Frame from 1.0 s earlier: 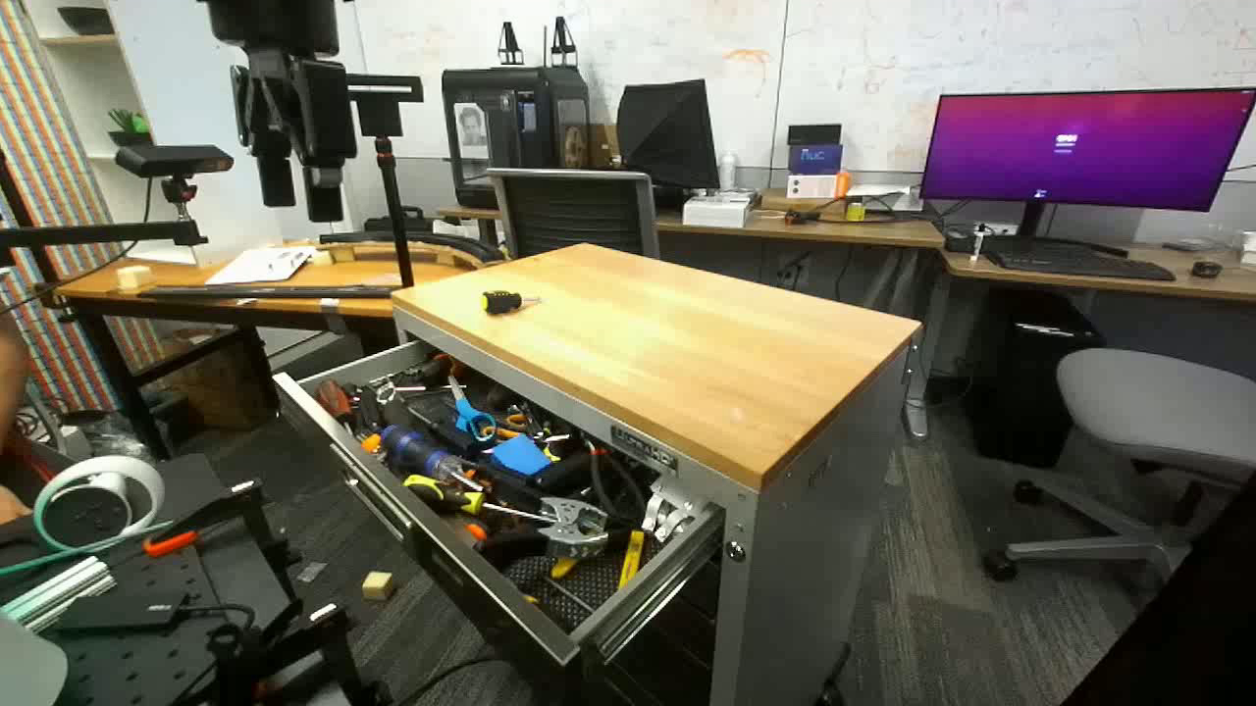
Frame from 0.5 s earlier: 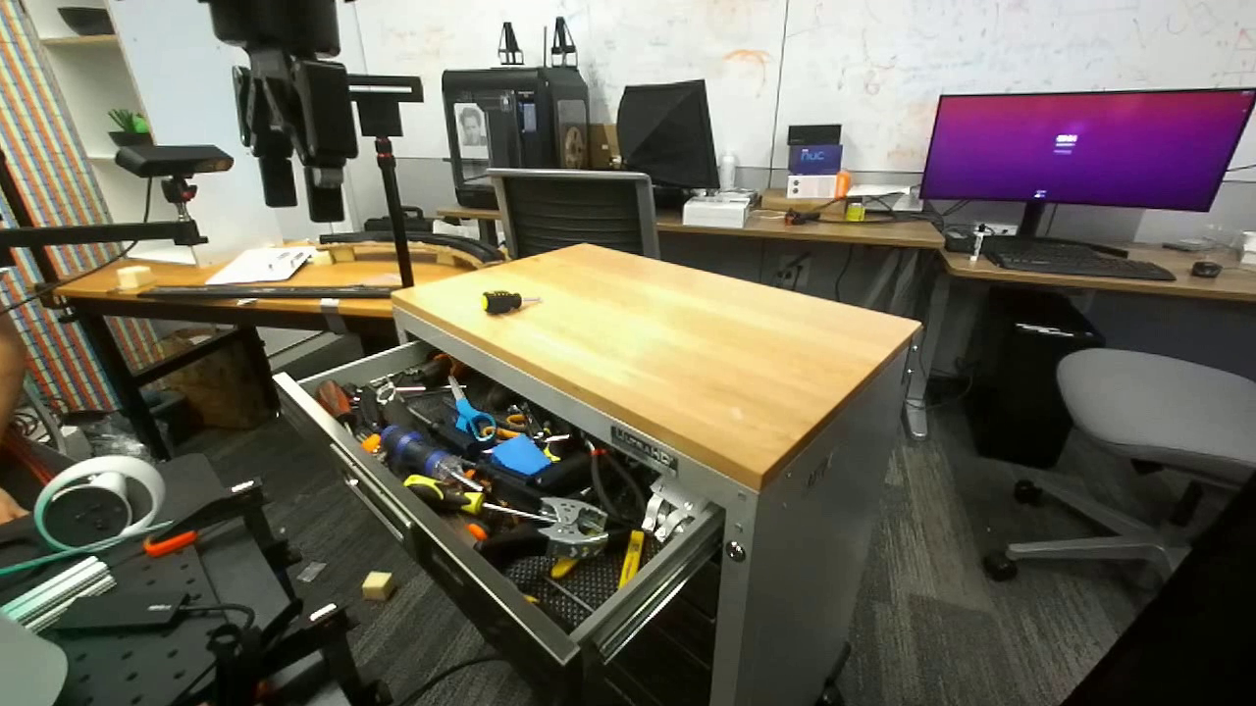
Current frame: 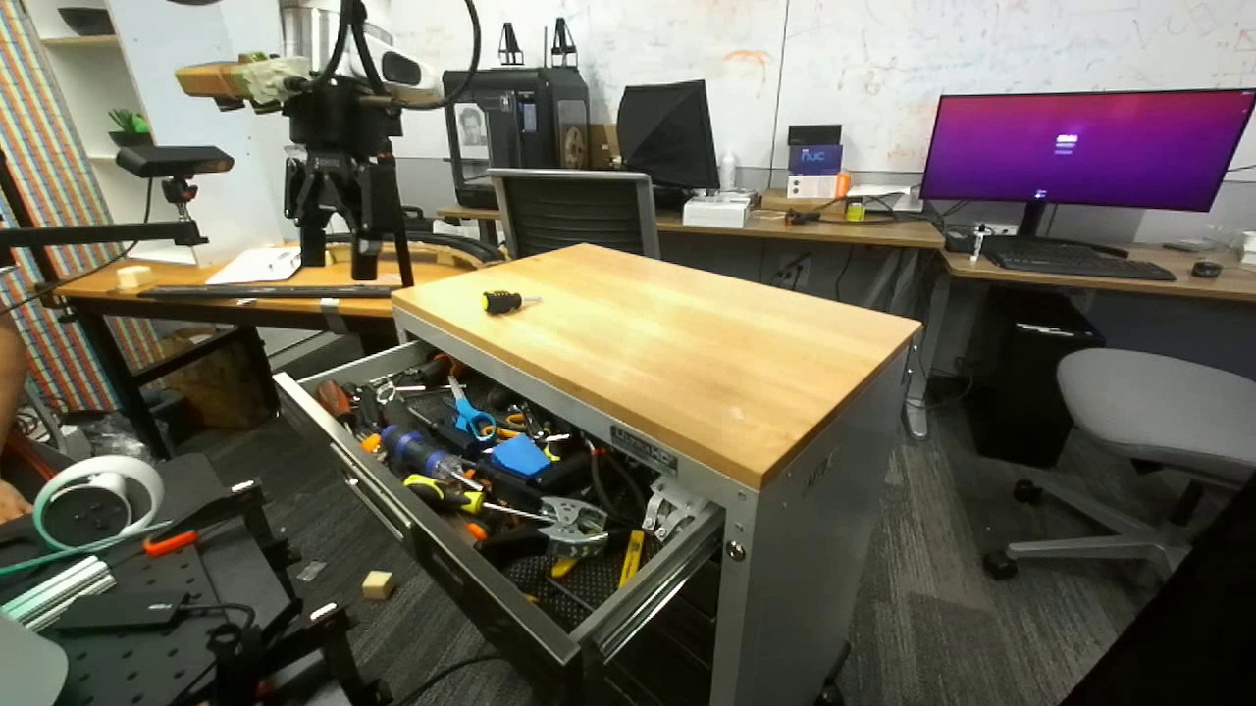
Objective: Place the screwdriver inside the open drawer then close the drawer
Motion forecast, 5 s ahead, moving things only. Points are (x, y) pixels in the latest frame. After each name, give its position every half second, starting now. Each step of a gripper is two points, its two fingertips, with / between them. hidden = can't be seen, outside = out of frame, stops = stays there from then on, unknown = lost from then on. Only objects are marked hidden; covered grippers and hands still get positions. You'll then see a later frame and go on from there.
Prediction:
stubby black and yellow screwdriver: (508, 302) (508, 302) (508, 302) (508, 302) (509, 302) (510, 303) (491, 320) (409, 367) (424, 378) (418, 390) (416, 394)
gripper: (366, 281)/(317, 270) (421, 288)/(373, 278) (483, 295)/(443, 284) (517, 290)/(480, 286) (520, 281)/(485, 278) (513, 306)/(493, 303) (496, 324)/(484, 325) (416, 376)/(404, 376) (438, 371)/(421, 371) (437, 374)/(390, 373) (347, 429)/(312, 417)

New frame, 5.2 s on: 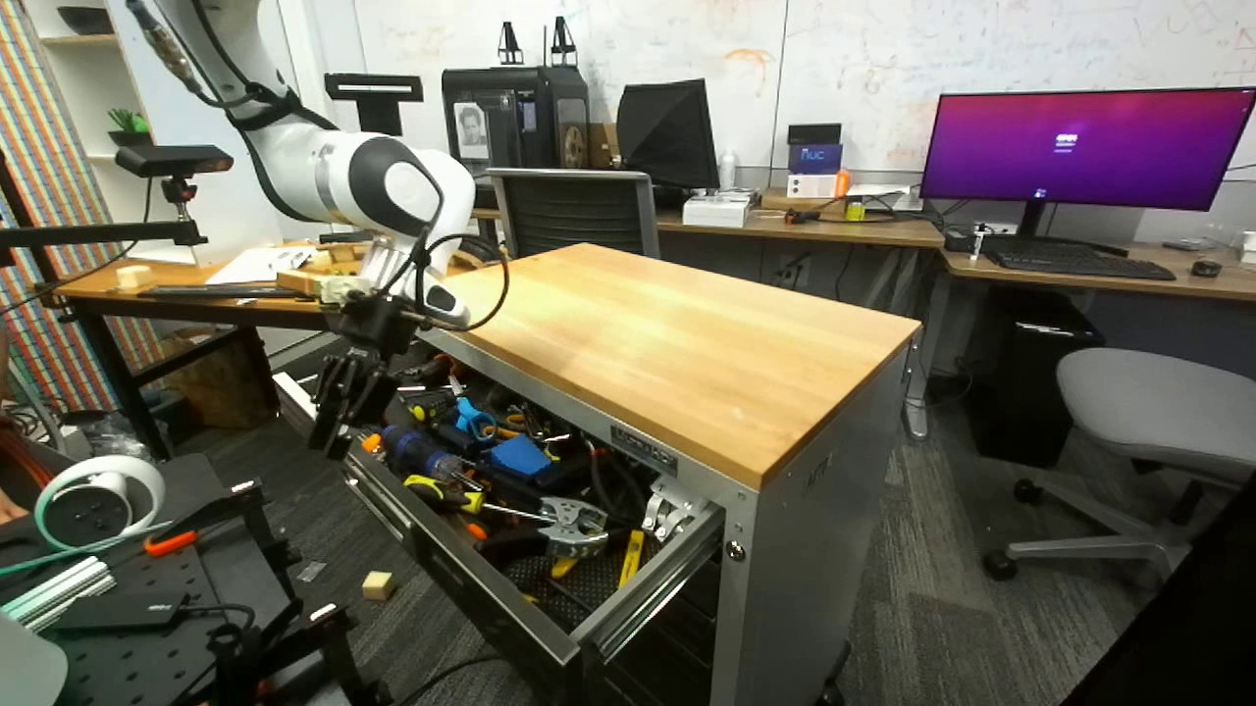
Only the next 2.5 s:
metal tool drawer: (499, 482) (515, 473) (563, 443) (606, 418) (618, 410) (618, 410)
gripper: (336, 458)/(316, 448) (359, 462)/(358, 462) (426, 433)/(425, 433) (485, 404)/(483, 405) (498, 386)/(488, 390) (460, 343)/(424, 345)

